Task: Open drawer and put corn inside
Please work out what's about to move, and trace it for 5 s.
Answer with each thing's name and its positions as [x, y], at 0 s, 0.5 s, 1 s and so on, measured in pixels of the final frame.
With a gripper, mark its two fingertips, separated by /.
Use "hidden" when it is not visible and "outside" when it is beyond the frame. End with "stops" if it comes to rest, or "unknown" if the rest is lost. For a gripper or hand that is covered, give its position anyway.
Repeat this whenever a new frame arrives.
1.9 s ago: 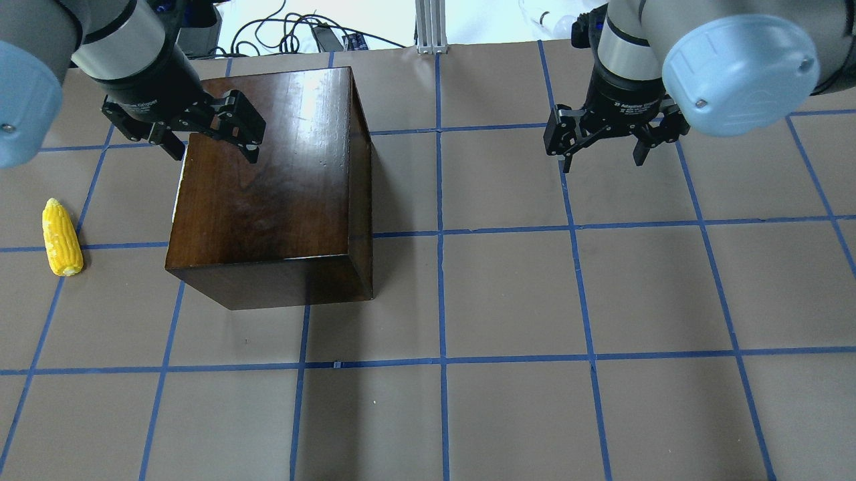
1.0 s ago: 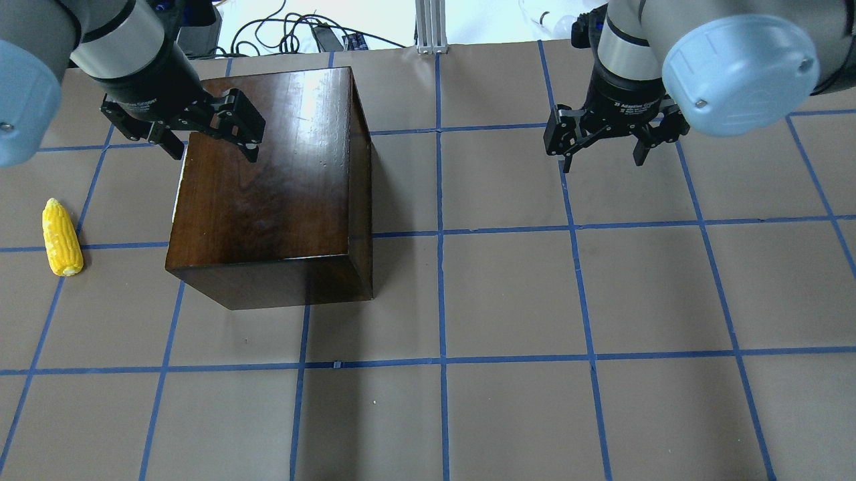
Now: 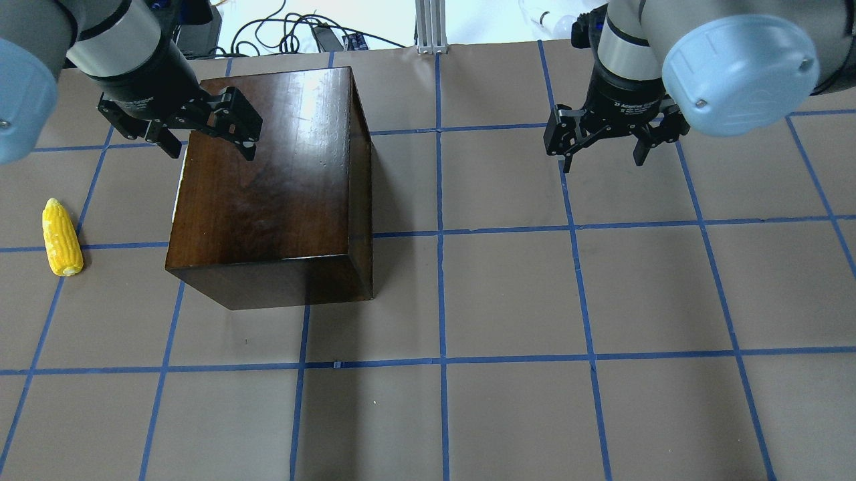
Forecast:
robot's left gripper: [183, 152]/[251, 154] [158, 136]/[227, 134] [116, 149]/[175, 142] [101, 172]/[148, 162] [113, 187]/[153, 177] [134, 197]/[170, 185] [142, 202]/[177, 189] [145, 203]/[181, 190] [150, 203]/[184, 190] [154, 208]/[188, 194] [158, 212]/[192, 198]

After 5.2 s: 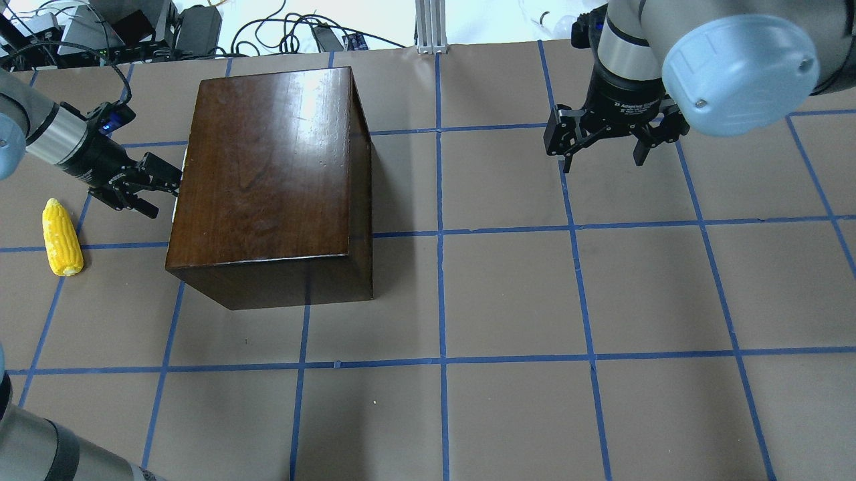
wooden drawer with white handle: [246, 187] [245, 187] [243, 187] [242, 187] [234, 188] [226, 188] [215, 190] [204, 191] [194, 192] [187, 194] [184, 194]
robot's left gripper: [160, 214]/[194, 200] [159, 215]/[193, 201] [153, 214]/[188, 200] [147, 216]/[184, 202] [142, 213]/[179, 200] [129, 218]/[167, 204] [118, 221]/[156, 207] [104, 225]/[142, 210] [94, 228]/[132, 213] [89, 228]/[127, 214] [71, 224]/[112, 211]

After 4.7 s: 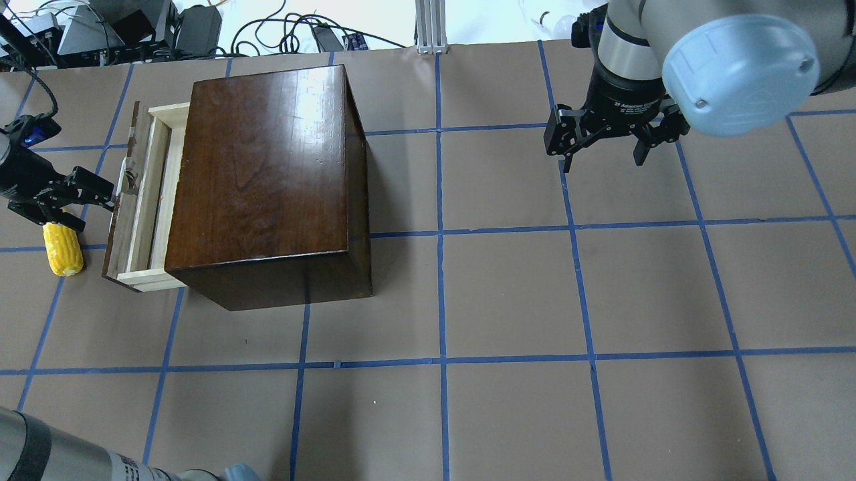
yellow corn cob: [62, 239] [62, 239] [62, 239] [62, 239] [62, 239] [62, 239] [62, 240] [58, 237] [42, 221] [40, 178] [97, 147]
robot's left gripper: [86, 228]/[124, 213] [58, 216]/[101, 204] [30, 208]/[77, 198] [10, 231]/[59, 219] [23, 243]/[69, 228] [38, 247]/[82, 233] [47, 248]/[83, 237] [56, 244]/[73, 239] [42, 228]/[56, 224] [35, 183]/[49, 180] [98, 153]/[113, 154]

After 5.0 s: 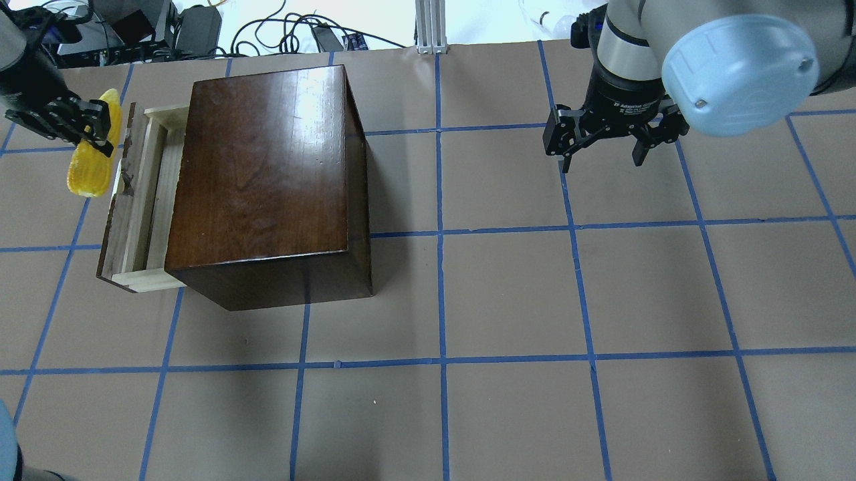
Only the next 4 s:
yellow corn cob: [95, 146] [134, 165] [143, 173] [153, 186] [158, 197] stops
robot's left gripper: [95, 154]/[109, 154] [136, 172]/[150, 172] [144, 181]/[157, 180] [142, 184]/[163, 183] [123, 180]/[172, 178] [112, 166]/[167, 163] [160, 135]/[224, 130] [206, 149]/[276, 147] [174, 164]/[248, 159]

